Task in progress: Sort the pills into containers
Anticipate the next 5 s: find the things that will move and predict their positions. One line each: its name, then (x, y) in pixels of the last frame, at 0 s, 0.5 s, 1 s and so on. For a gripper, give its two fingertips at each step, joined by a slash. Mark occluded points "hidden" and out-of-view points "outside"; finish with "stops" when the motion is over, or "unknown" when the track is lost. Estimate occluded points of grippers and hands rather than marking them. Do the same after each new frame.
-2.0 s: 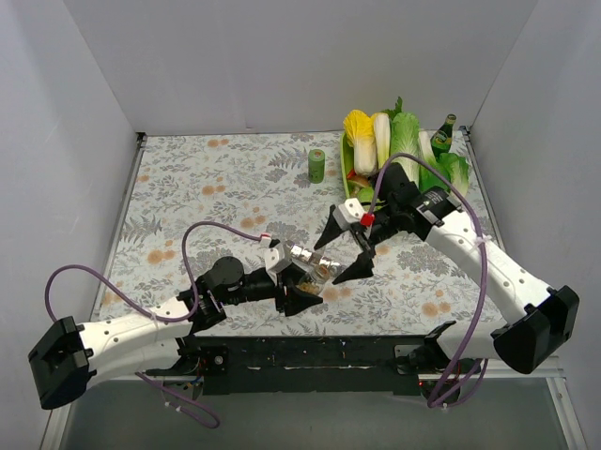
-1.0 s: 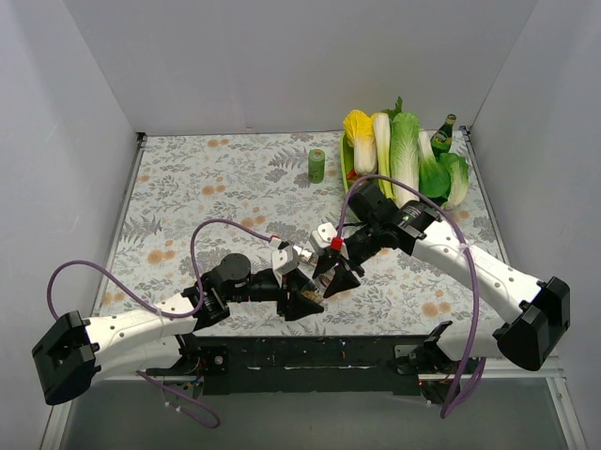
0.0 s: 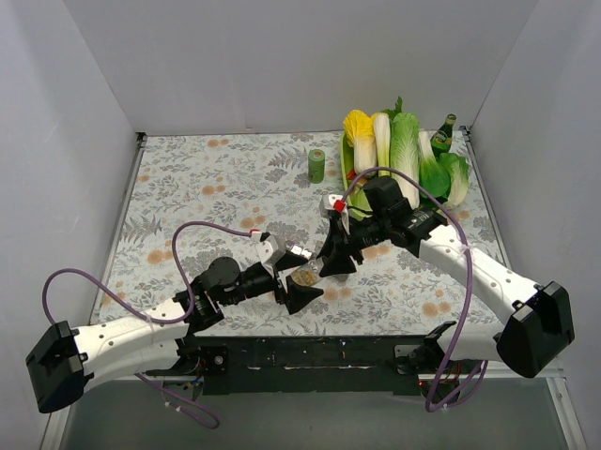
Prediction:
clear pill bottle with yellow pills: (309, 273) (356, 261) (430, 263) stops
robot's left gripper: (308, 260)/(324, 289) (283, 246)/(308, 267) (267, 260)/(297, 267) (267, 266)/(295, 271) (270, 260)/(294, 259) (288, 259)/(291, 258) (299, 254)/(301, 253) (301, 252)/(303, 251) (299, 253)/(301, 252) (291, 244)/(305, 240) (267, 218)/(291, 215)
robot's right gripper: (318, 273)/(316, 260) (362, 262)/(365, 249) (429, 263)/(436, 251) (434, 266)/(441, 255) (401, 238)/(408, 219) (340, 240)/(340, 240) (330, 239)/(330, 239) (322, 244)/(322, 244) (320, 248)/(320, 248) (328, 239)/(330, 236) (330, 278)/(335, 253)

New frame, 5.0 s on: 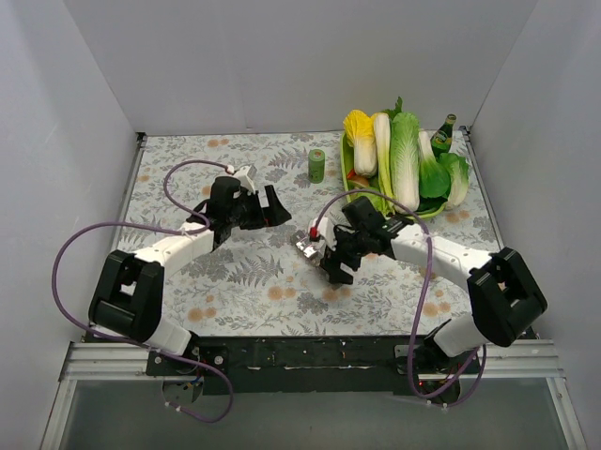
grey weekly pill organizer: (317, 259) hidden (303, 264) (302, 271) (309, 270) (313, 271) (313, 270) (314, 269) (314, 267) stops
robot's left gripper: (266, 219)/(291, 216) (244, 219)/(271, 216) (239, 224)/(266, 232) (262, 249)/(276, 281) (275, 260)/(283, 293) (282, 257)/(285, 290) (290, 257)/(291, 283) (292, 261)/(293, 276) stops
robot's right gripper: (330, 281)/(334, 256) (328, 291)/(337, 265) (330, 284)/(334, 271) (335, 283)/(335, 269) (341, 287)/(339, 261) (333, 246)/(336, 232) (324, 242)/(327, 239) (319, 240)/(321, 238) (313, 247)/(314, 246) (311, 256)/(311, 256) (310, 266)/(310, 266)

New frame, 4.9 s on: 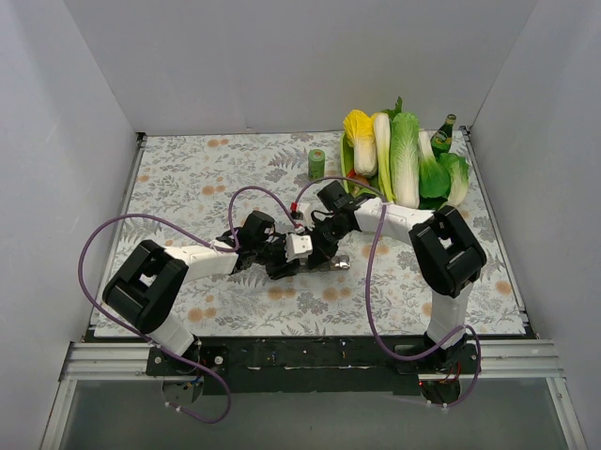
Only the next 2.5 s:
robot's left gripper: (293, 260)/(295, 273) (293, 260)/(295, 272) (292, 259)/(294, 272) (288, 247)/(297, 277) (268, 206)/(293, 231) (230, 199)/(261, 210)
robot's right gripper: (310, 267)/(310, 266) (310, 257)/(310, 257) (311, 266)/(311, 266) (321, 246)/(323, 244) (369, 203)/(388, 174) (426, 173)/(462, 162)

